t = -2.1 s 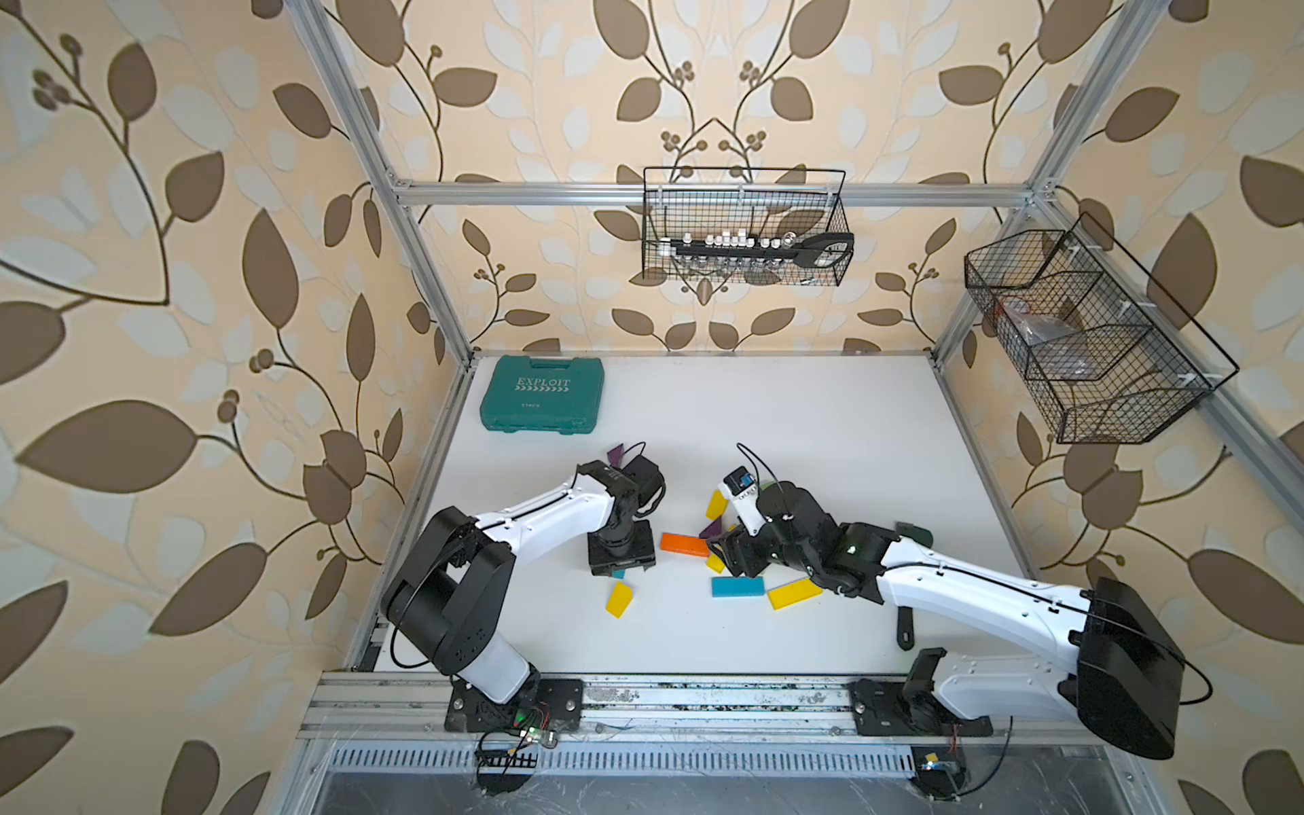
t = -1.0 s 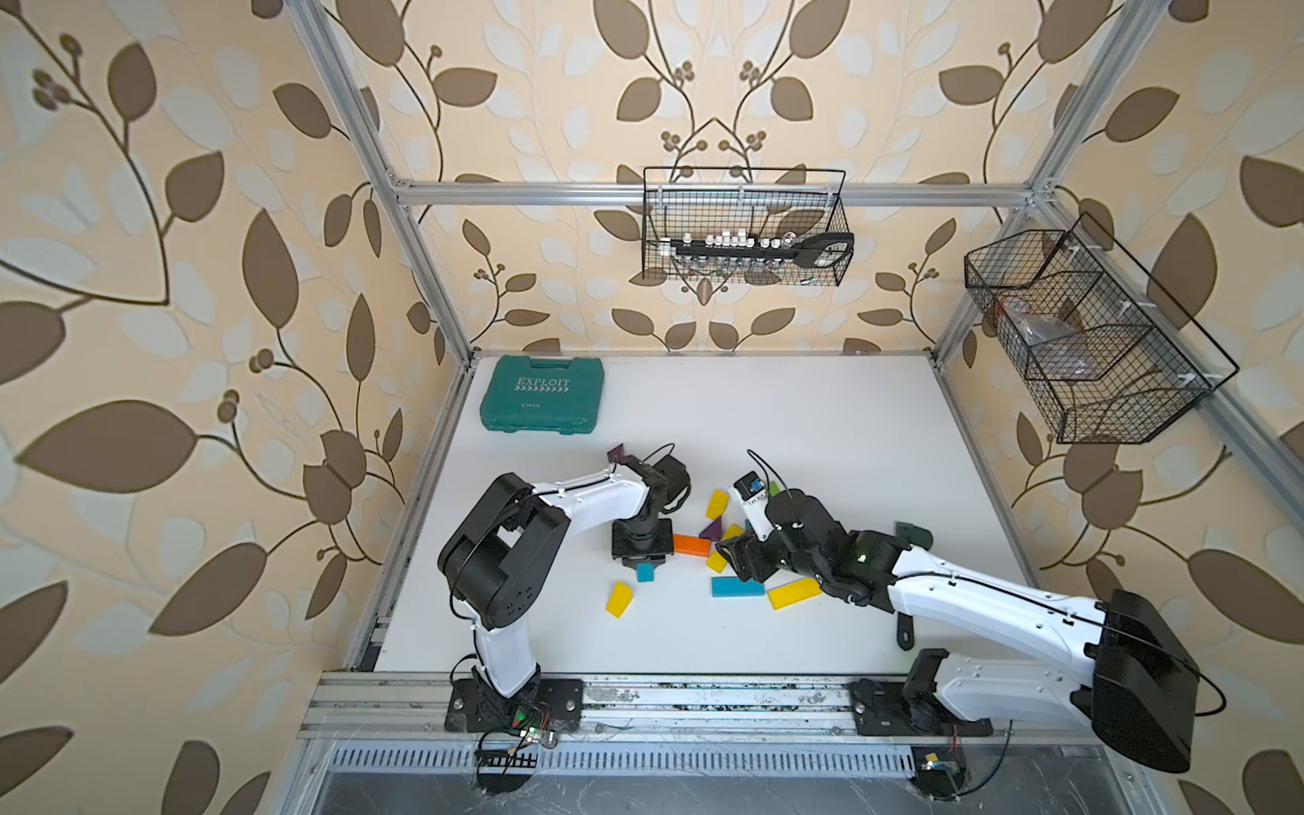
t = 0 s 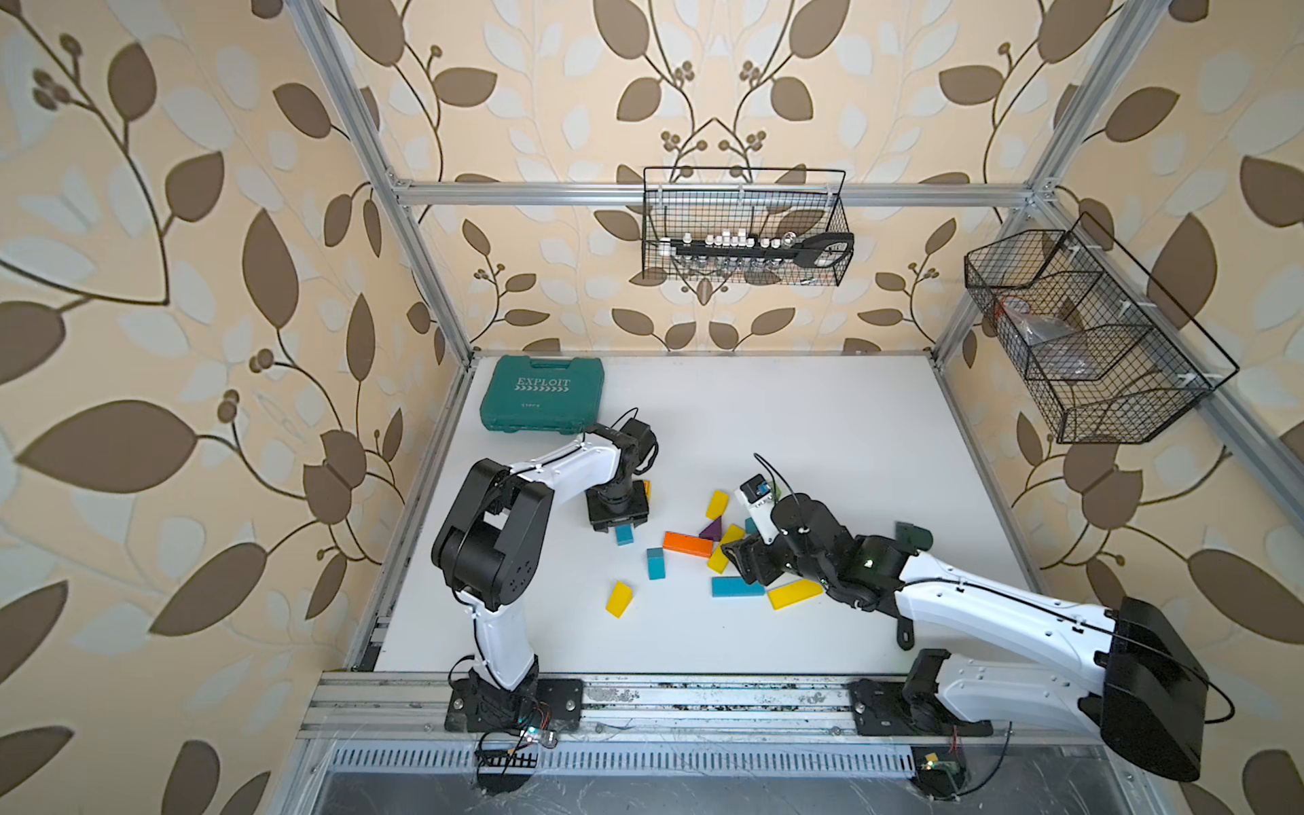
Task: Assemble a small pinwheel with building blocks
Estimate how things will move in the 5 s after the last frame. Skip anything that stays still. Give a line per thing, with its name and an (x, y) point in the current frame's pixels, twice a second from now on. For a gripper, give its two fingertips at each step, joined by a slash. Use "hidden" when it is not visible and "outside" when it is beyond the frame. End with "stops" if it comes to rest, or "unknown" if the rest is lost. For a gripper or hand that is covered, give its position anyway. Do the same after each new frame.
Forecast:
short yellow block: (619, 599) (619, 599) (619, 599) (619, 599) (619, 599) (631, 599) (668, 572) stops
robot's left gripper: (608, 529)/(634, 524) (613, 527)/(627, 526) (609, 528)/(633, 527) (598, 549)/(635, 541) (601, 597)/(636, 594) (622, 597)/(640, 597) (666, 565)/(685, 566) (657, 554)/(696, 550) (714, 568)/(751, 585) (735, 571)/(759, 599) (742, 585)/(752, 597)
robot's right gripper: (723, 550)/(755, 527) (724, 549)/(755, 527) (716, 555)/(745, 530) (681, 565)/(701, 539) (685, 555)/(706, 532) (695, 552)/(717, 531) (732, 535)/(757, 520) (747, 527)/(773, 515) (824, 497)/(857, 506) (834, 504)/(865, 517) (833, 505)/(865, 519)

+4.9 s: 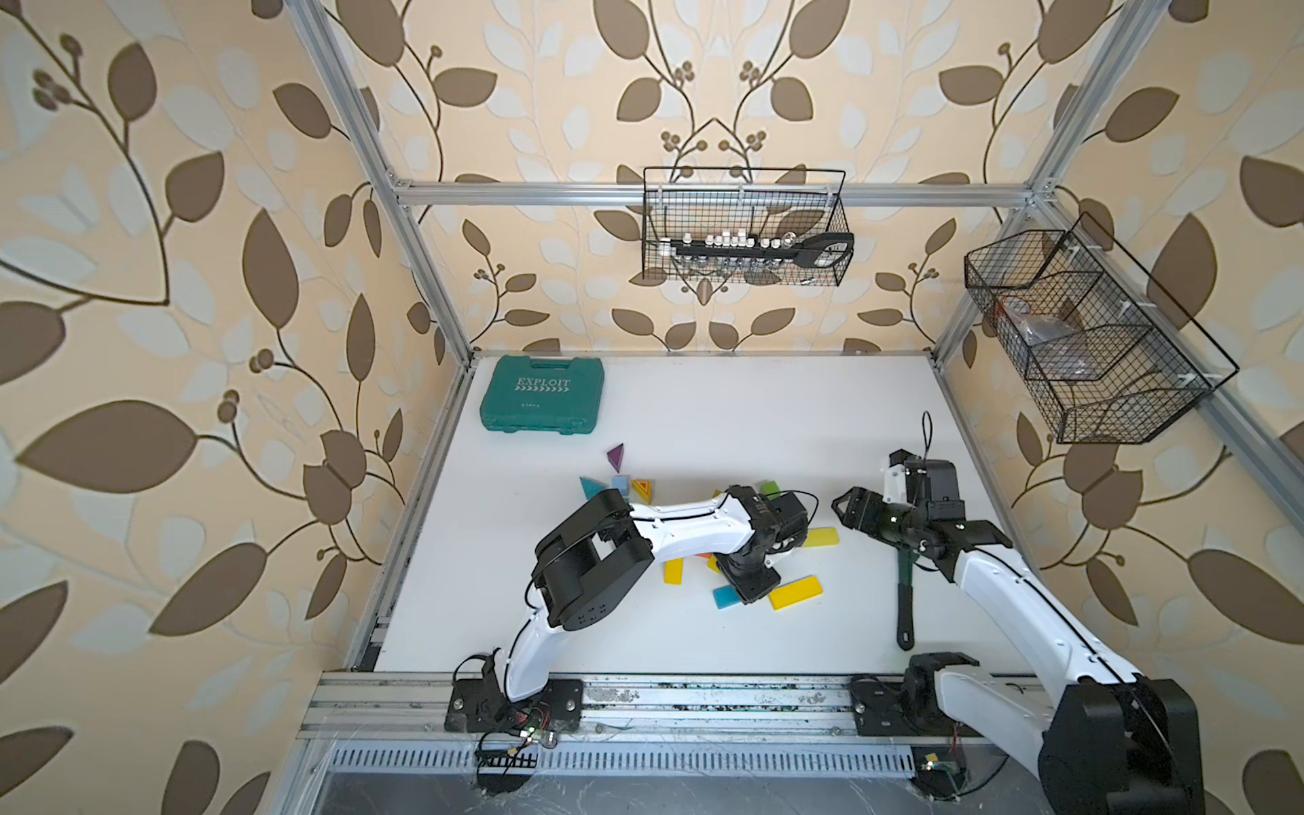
long teal block: (740, 591) (667, 581) (617, 576) stops
robot's left gripper: (740, 581)/(754, 600) (704, 571)/(717, 581) (607, 565)/(623, 565) (612, 570)/(627, 570) (612, 568)/(627, 567) (612, 564)/(628, 563) (610, 565)/(630, 564) (611, 565)/(628, 564) (610, 565)/(630, 564) (601, 568)/(633, 567) (569, 537)/(625, 528)
robot's right gripper: (834, 505)/(865, 518) (832, 504)/(863, 518) (825, 502)/(855, 514) (815, 507)/(846, 518) (815, 507)/(846, 518) (815, 507)/(846, 518) (815, 507)/(846, 518) (815, 506)/(845, 517) (815, 506)/(845, 517) (805, 505)/(836, 513) (752, 486)/(785, 479)

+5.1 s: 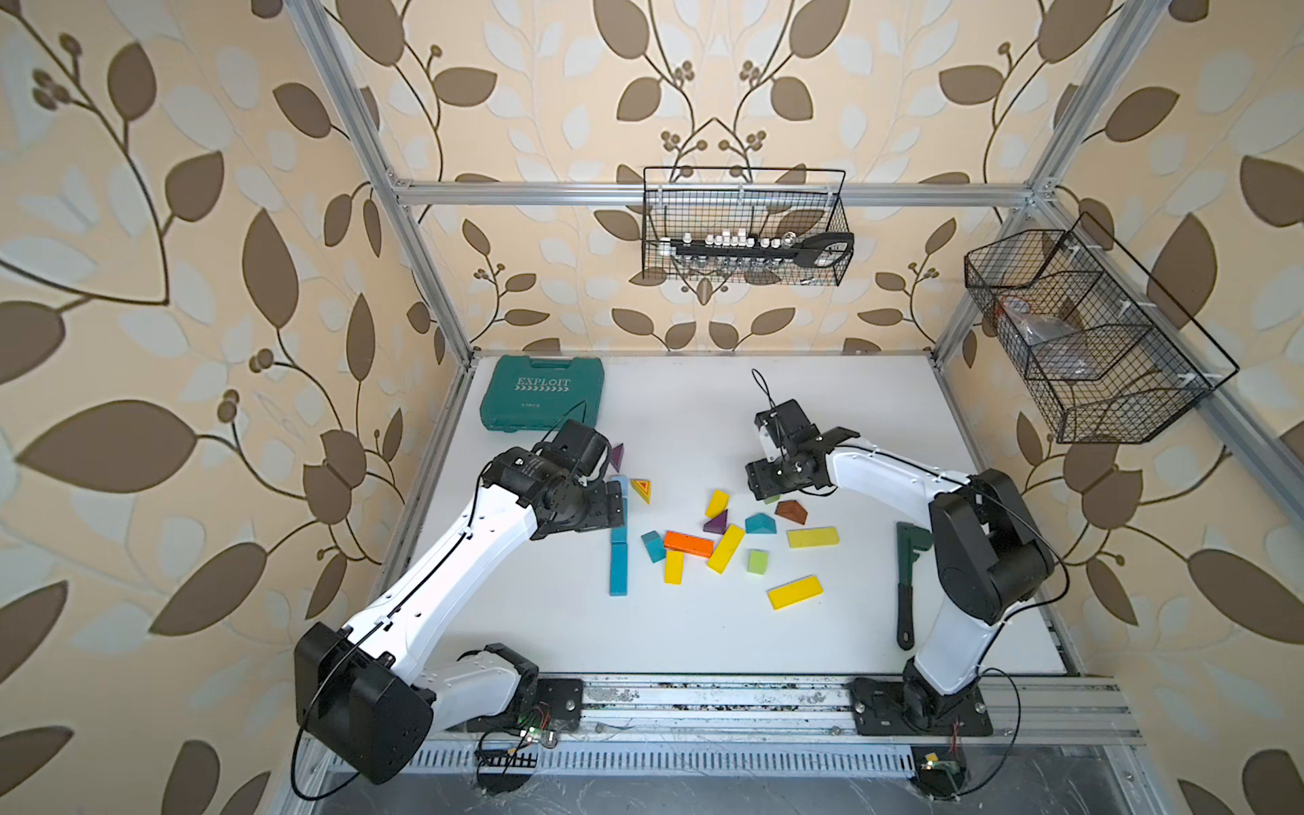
robot's right gripper: (751, 486)/(783, 477) (757, 493)/(775, 486) (729, 457)/(740, 452) (706, 458)/(718, 453) (700, 466)/(710, 459) (709, 475)/(714, 467) (701, 481)/(705, 463) (707, 488)/(721, 455) (712, 481)/(737, 469) (707, 512)/(732, 508) (702, 505)/(723, 501)

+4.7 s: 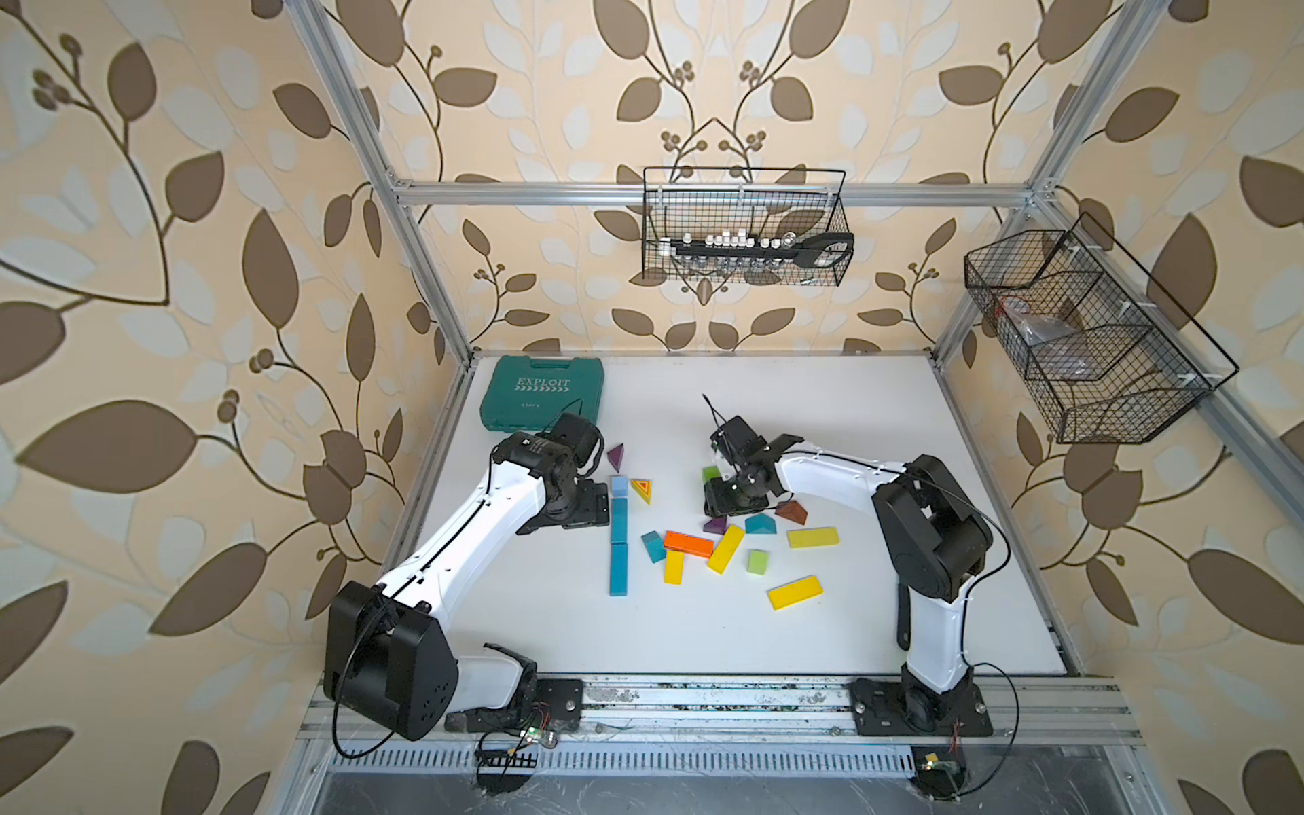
yellow triangular block: (717, 503) (711, 507) hidden hidden hidden hidden (690, 502) (701, 511) (717, 497) (731, 482) (739, 475)
robot's left gripper: (540, 524)/(596, 518) (540, 524)/(596, 518) (541, 525)/(598, 519) (541, 525)/(598, 519) (542, 526)/(598, 520) (542, 527)/(599, 521) (543, 529)/(599, 523) (553, 516)/(609, 505) (631, 482)/(683, 482) (690, 475)/(731, 506) (716, 459)/(742, 496)
robot's right gripper: (706, 512)/(731, 508) (695, 508)/(716, 503) (688, 519)/(718, 510) (679, 526)/(708, 519) (672, 508)/(701, 498) (673, 499)/(697, 490) (675, 496)/(689, 490) (686, 506)/(698, 500) (706, 488)/(717, 486) (722, 467)/(730, 470) (732, 463)/(737, 469)

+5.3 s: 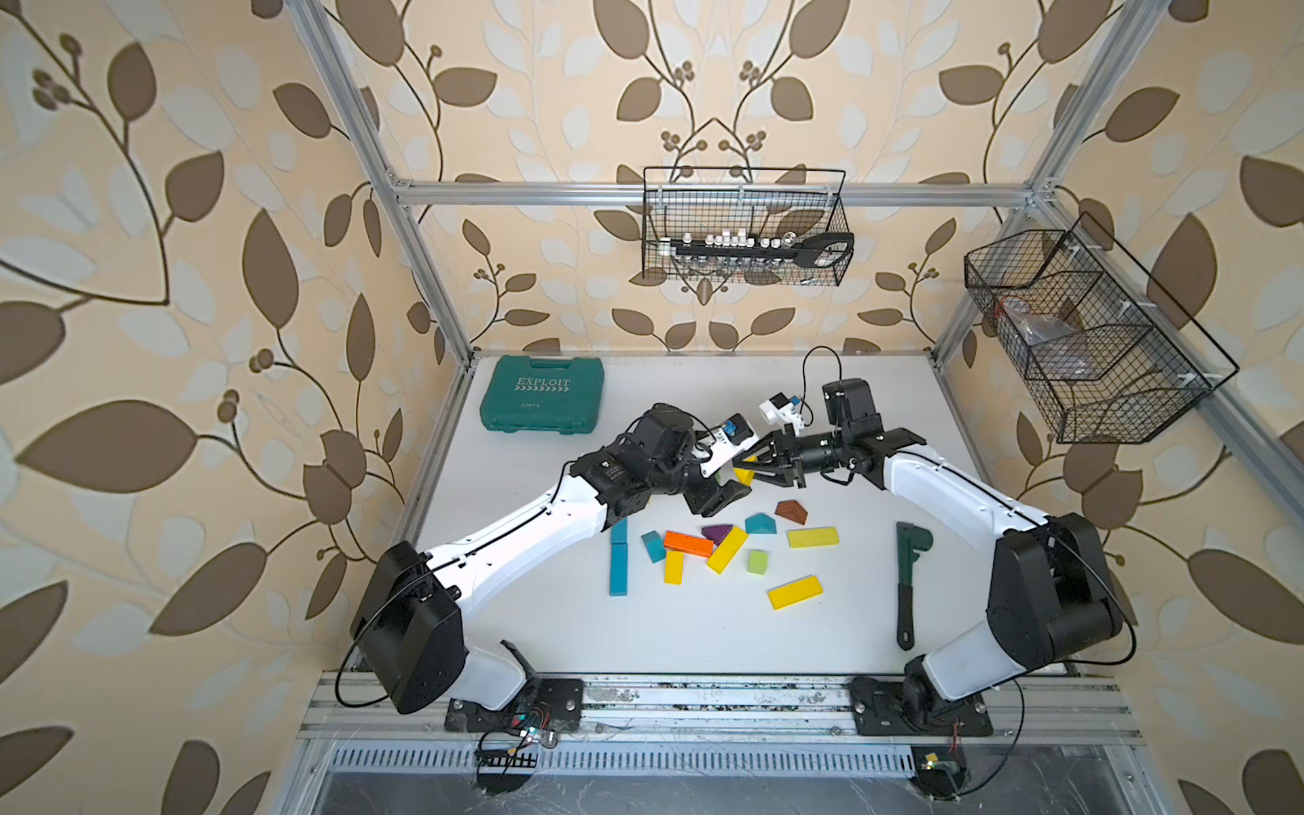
robot's left gripper: (729, 456)/(748, 490) (738, 465)/(750, 485) (739, 467)/(749, 485) (734, 481)/(743, 495) (716, 501)/(722, 507) (669, 484)/(696, 498) (654, 497)/(685, 510) (649, 498)/(681, 511) (613, 471)/(666, 483) (554, 459)/(616, 469) (539, 468)/(601, 481)
robot's right gripper: (735, 463)/(738, 470) (734, 458)/(737, 466) (734, 461)/(737, 469) (733, 473)/(736, 481) (725, 484)/(730, 492) (726, 486)/(734, 491) (735, 482)/(751, 488) (747, 489)/(774, 494) (738, 502)/(763, 503) (738, 493)/(747, 492) (746, 480)/(754, 478)

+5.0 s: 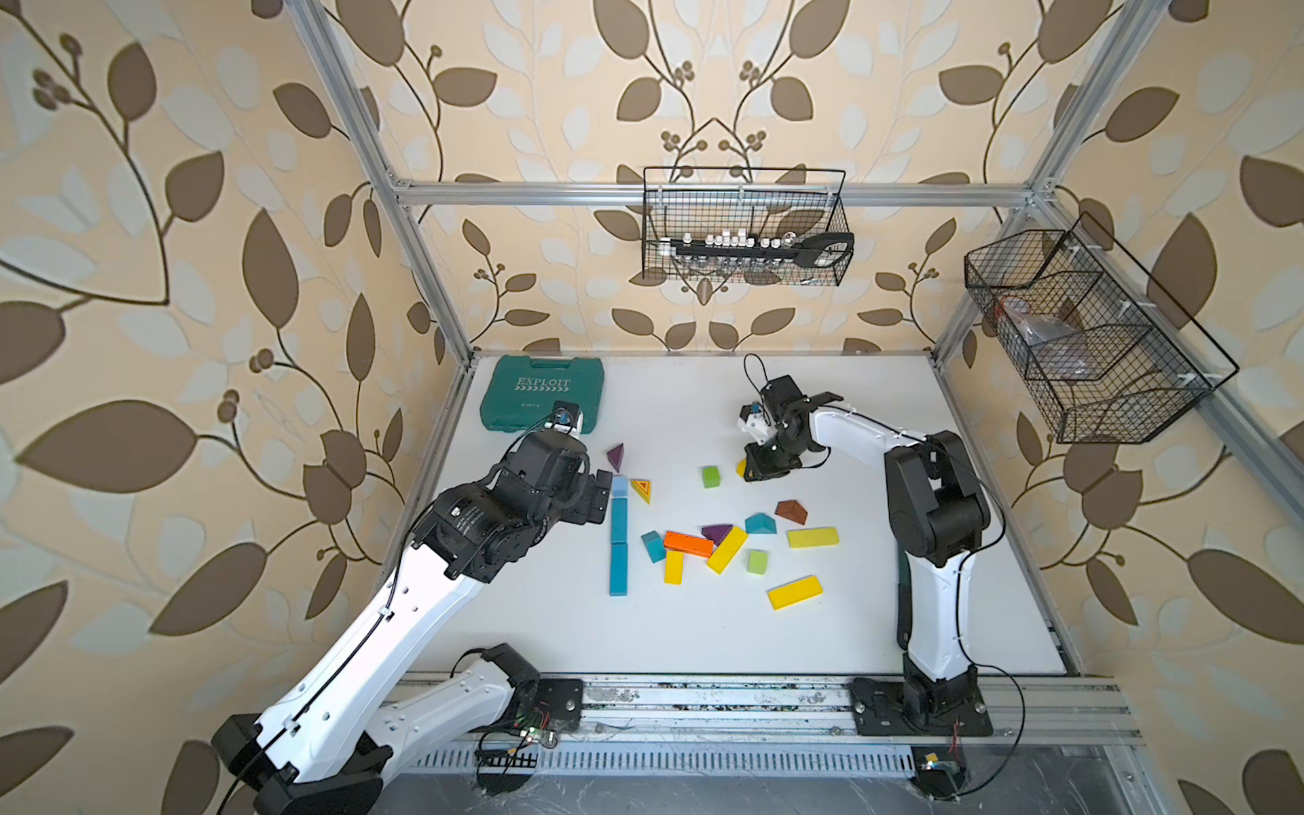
yellow triangular block: (744, 469) hidden hidden hidden hidden (709, 444) (709, 444) (709, 444) hidden (709, 444) (709, 444)
robot's right gripper: (745, 479)/(753, 477) (735, 465)/(752, 463) (725, 463)/(737, 462) (706, 454)/(718, 453) (702, 458)/(718, 457) (724, 454)/(747, 450) (717, 545)/(737, 528) (710, 539)/(727, 522) (699, 542)/(722, 522) (697, 535)/(718, 520) (710, 526)/(727, 515)

